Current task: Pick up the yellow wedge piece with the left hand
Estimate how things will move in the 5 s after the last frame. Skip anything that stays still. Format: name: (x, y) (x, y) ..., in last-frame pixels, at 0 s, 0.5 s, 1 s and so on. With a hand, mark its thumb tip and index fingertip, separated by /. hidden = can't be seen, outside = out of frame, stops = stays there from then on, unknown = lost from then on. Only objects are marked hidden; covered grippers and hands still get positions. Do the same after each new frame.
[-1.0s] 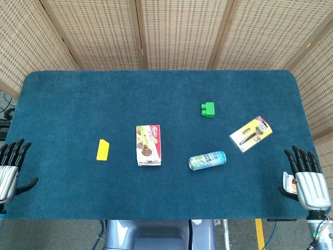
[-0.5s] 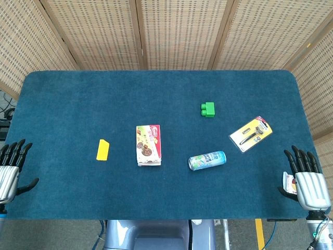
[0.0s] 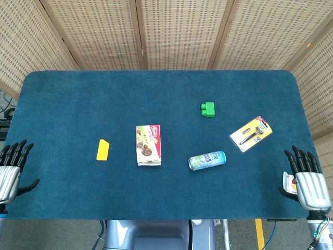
left robot hand: (39, 179)/(33, 144) (44, 179)/(41, 144) (60, 171)/(62, 139) (81, 164)/(86, 135) (92, 161)/(99, 133) (98, 162)/(105, 134) (100, 161)/(107, 134) (101, 158)/(109, 132) (101, 153)/(107, 130) (101, 157)/(106, 143) (99, 158)/(102, 149)

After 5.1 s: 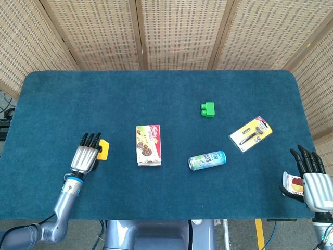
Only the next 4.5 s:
yellow wedge piece: (103, 150) (103, 150) (103, 150) (103, 150) (103, 150) (103, 149) (103, 147) (102, 145) (102, 139) (100, 119)
left robot hand: (98, 158)/(101, 150) (100, 159)/(102, 152) (100, 159)/(103, 153) (100, 159)/(102, 153) (99, 158)/(102, 153) (98, 156)/(101, 152) (97, 152)/(99, 148) (97, 145)/(99, 140) (97, 134)/(99, 130) (94, 120)/(95, 117)

